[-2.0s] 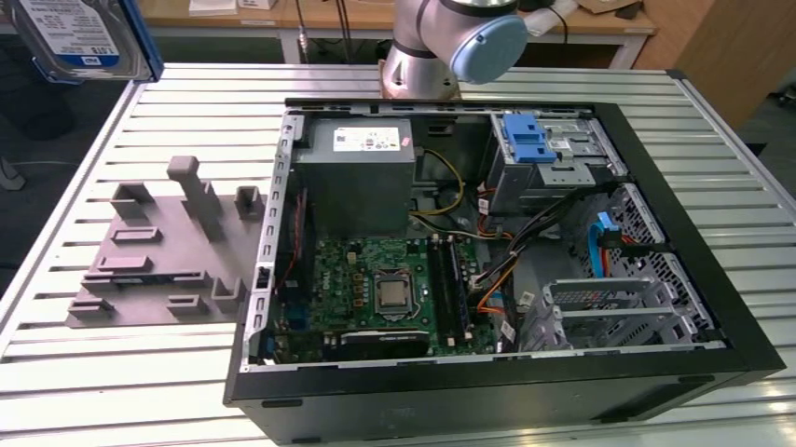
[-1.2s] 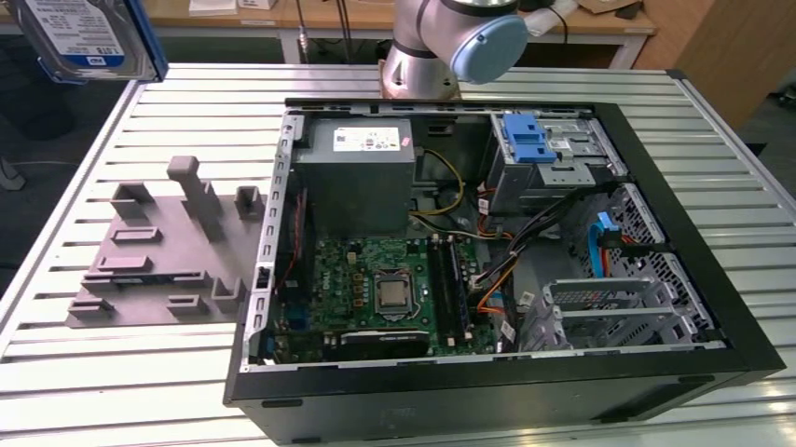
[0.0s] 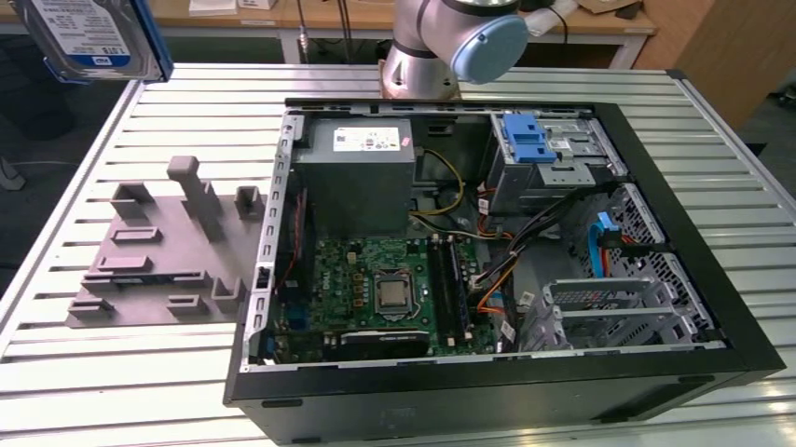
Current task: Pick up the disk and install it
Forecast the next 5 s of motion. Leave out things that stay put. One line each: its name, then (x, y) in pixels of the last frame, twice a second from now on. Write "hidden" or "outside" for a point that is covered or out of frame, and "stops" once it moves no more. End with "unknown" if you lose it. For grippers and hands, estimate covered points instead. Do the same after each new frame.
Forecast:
hard drive in blue caddy: (90, 32) (93, 32) (96, 32) (98, 32) (101, 32) (103, 32) (105, 32) (107, 32) (110, 32) stops

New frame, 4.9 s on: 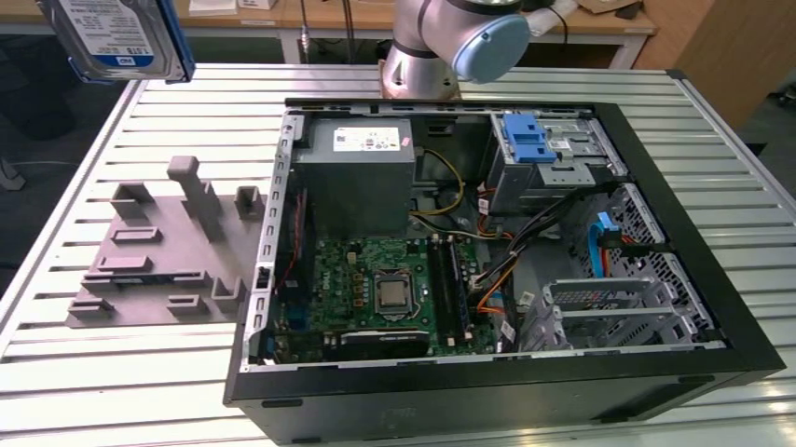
hard drive in blue caddy: (114, 32) (117, 32) (119, 32) (121, 32) (125, 32) (128, 32) (129, 33) (131, 34) (134, 34) (136, 35) (141, 35)

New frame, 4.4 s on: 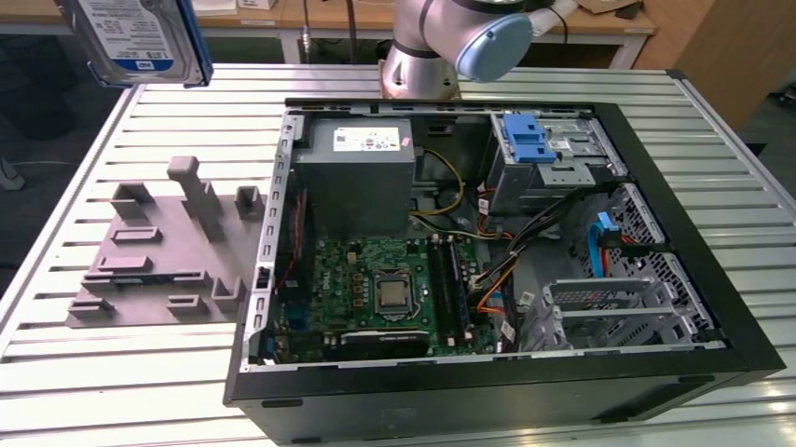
hard drive in blue caddy: (136, 35) (140, 35) (144, 35) (148, 35) (152, 35) (157, 35) (161, 35) (165, 35) (169, 35) (173, 35) (177, 35)

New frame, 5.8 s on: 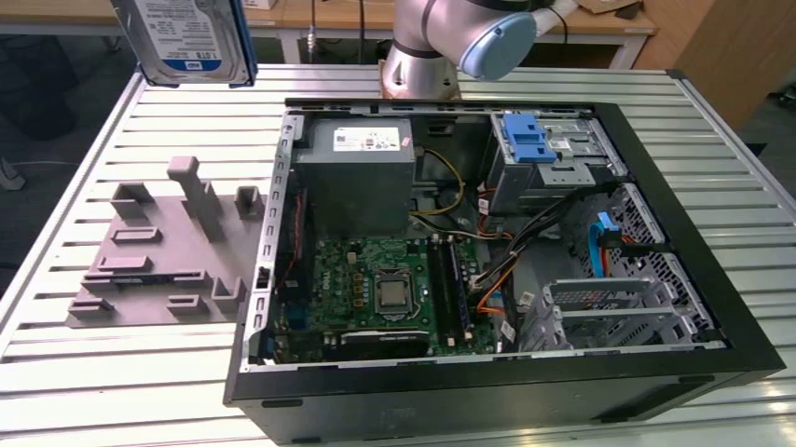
hard drive in blue caddy: (184, 35) (188, 35) (192, 35) (196, 35) (200, 35) (204, 35) (208, 35) (212, 35) (215, 37) stops

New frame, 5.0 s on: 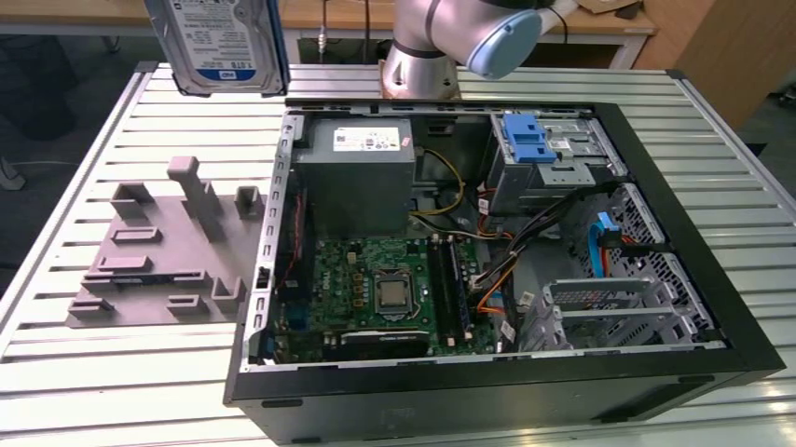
hard drive in blue caddy: (220, 40) (229, 40) (238, 40) (247, 40) (255, 40) (261, 40) (262, 40) (263, 40) (264, 40) (271, 40) (275, 40)

